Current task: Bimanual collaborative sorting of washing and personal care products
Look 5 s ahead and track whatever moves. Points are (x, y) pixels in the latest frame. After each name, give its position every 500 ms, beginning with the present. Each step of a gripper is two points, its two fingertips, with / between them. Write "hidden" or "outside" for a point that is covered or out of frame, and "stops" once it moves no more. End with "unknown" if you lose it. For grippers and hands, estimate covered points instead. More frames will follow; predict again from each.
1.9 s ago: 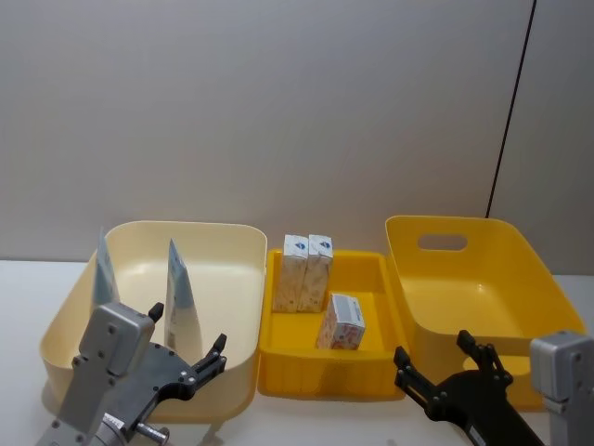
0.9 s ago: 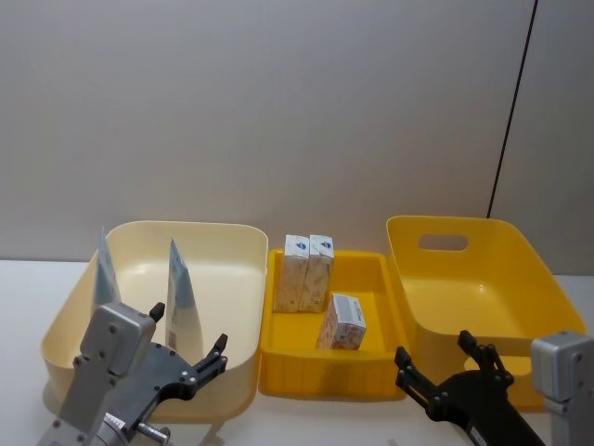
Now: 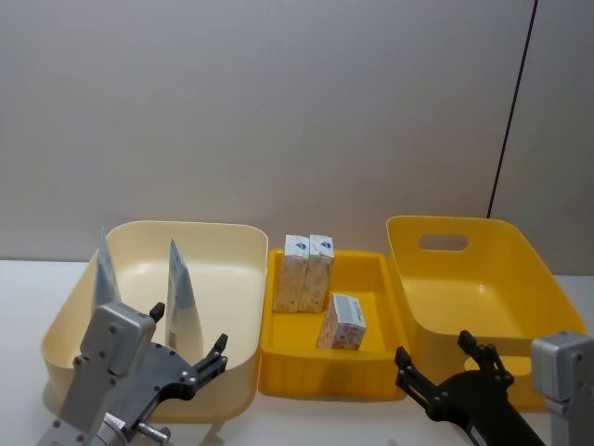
right gripper: (400, 350)/(464, 334) (400, 339)/(464, 324) (386, 313)/(449, 300) (372, 287)/(434, 275) (352, 301)/(412, 289) (332, 316)/(389, 303) (316, 325)/(369, 312) (310, 328)/(360, 315) (314, 328)/(351, 317) (319, 328)/(343, 319) (322, 327)/(341, 319)

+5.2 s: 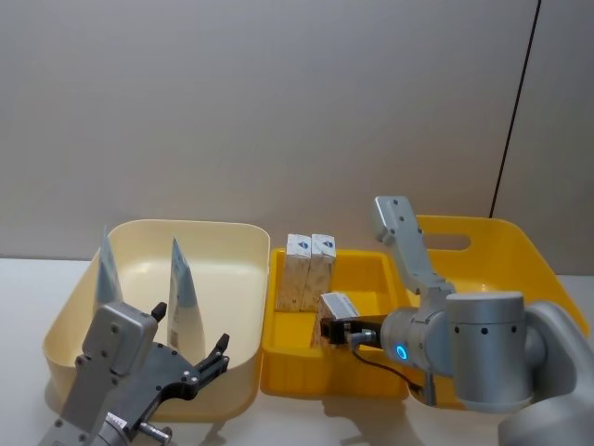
pink patterned tissue pack: (334, 321) (334, 321) (337, 297) (361, 246) (422, 197) (497, 194) (507, 213) (509, 222) (467, 316) (457, 335) (458, 334)
left gripper: (162, 306)/(226, 337) (162, 306)/(226, 337) (162, 306)/(226, 337) (162, 306)/(226, 337) (159, 306)/(222, 337) (159, 306)/(222, 337) (159, 306)/(222, 337) (159, 306)/(222, 337) (159, 306)/(222, 337) (157, 300)/(220, 331) (154, 286)/(217, 316)
right gripper: (323, 327)/(341, 319) (323, 326)/(341, 318) (326, 291)/(347, 285) (348, 240)/(373, 236) (408, 192)/(438, 189) (482, 189)/(512, 187) (493, 205)/(523, 203) (492, 210)/(526, 208) (484, 211)/(541, 208) (480, 212)/(547, 209) (480, 212)/(548, 209)

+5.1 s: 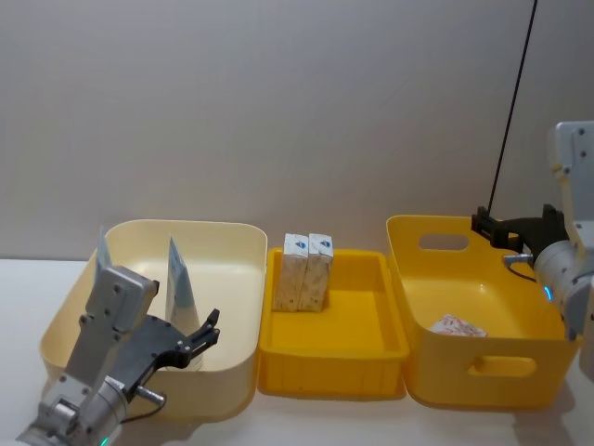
blue and white tube: (183, 308) (183, 308) (185, 306) (188, 304) (192, 302) (192, 302) (191, 301) (191, 301) (192, 293) (197, 271) (204, 229)
left gripper: (153, 283)/(216, 312) (156, 268)/(218, 295) (166, 260)/(226, 286) (179, 263)/(218, 280) (191, 266)/(210, 274) (195, 266)/(208, 272) (197, 266)/(208, 271) (197, 266)/(208, 271) (200, 256)/(211, 262) (206, 237)/(217, 242) (214, 195)/(225, 201)

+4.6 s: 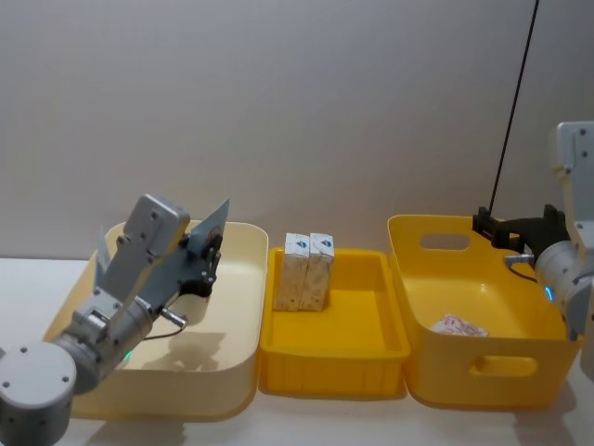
blue and white tube: (199, 266) (206, 220) (214, 178) (221, 163) (225, 160) (223, 163) (219, 165) (216, 165) (219, 161) (224, 158) (227, 161)
left gripper: (207, 232)/(218, 238) (215, 186)/(227, 191) (224, 144)/(236, 150) (232, 129)/(244, 134) (236, 125)/(248, 131) (234, 128)/(247, 134) (232, 131)/(244, 137) (229, 130)/(241, 136) (232, 126)/(244, 132) (236, 124)/(249, 130) (239, 126)/(251, 131)
right gripper: (482, 212)/(549, 209) (468, 217)/(534, 210) (449, 225)/(512, 214) (413, 235)/(471, 218) (379, 227)/(433, 207) (322, 217)/(373, 191) (276, 211)/(324, 180) (295, 228)/(342, 192) (279, 234)/(325, 195) (256, 237)/(300, 196) (237, 234)/(283, 193)

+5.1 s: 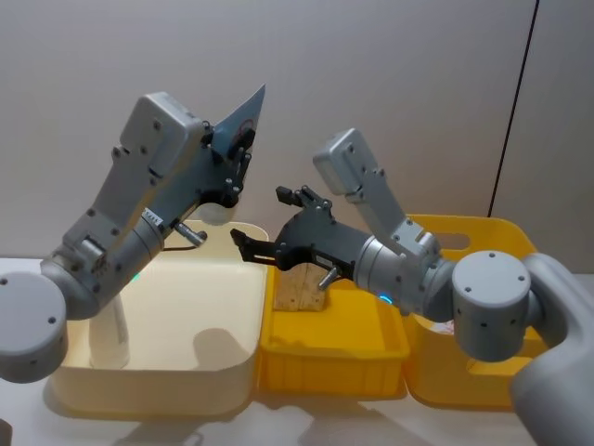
blue and white tube: (227, 162) (227, 163) (227, 165) (226, 166) (226, 167) (226, 167) (226, 167) (226, 167) (239, 164) (304, 147) (391, 134)
left gripper: (239, 126)/(251, 132) (239, 128)/(251, 134) (238, 130)/(250, 136) (238, 132)/(250, 138) (236, 132)/(248, 138) (236, 132)/(248, 138) (236, 132)/(248, 138) (225, 119)/(255, 145) (213, 110)/(269, 153) stops
right gripper: (234, 233)/(279, 192) (221, 227)/(266, 187) (207, 221)/(253, 182) (194, 216)/(239, 177) (198, 207)/(228, 181) (200, 202)/(222, 183) (200, 202)/(222, 183) (200, 202)/(222, 183) (214, 197)/(237, 178) (276, 176)/(302, 160) (358, 155)/(388, 142)

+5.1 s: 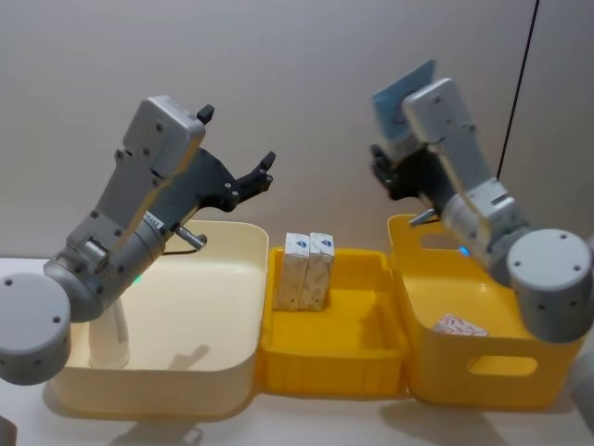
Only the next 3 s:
blue and white tube: (408, 132) (479, 137) (505, 156) (499, 193) (483, 256) (475, 281) (474, 281)
right gripper: (375, 151)/(405, 138) (447, 155)/(478, 144) (476, 179)/(506, 170) (469, 205)/(502, 195) (453, 227)/(498, 211) (446, 237)/(495, 219) (444, 239)/(493, 221)

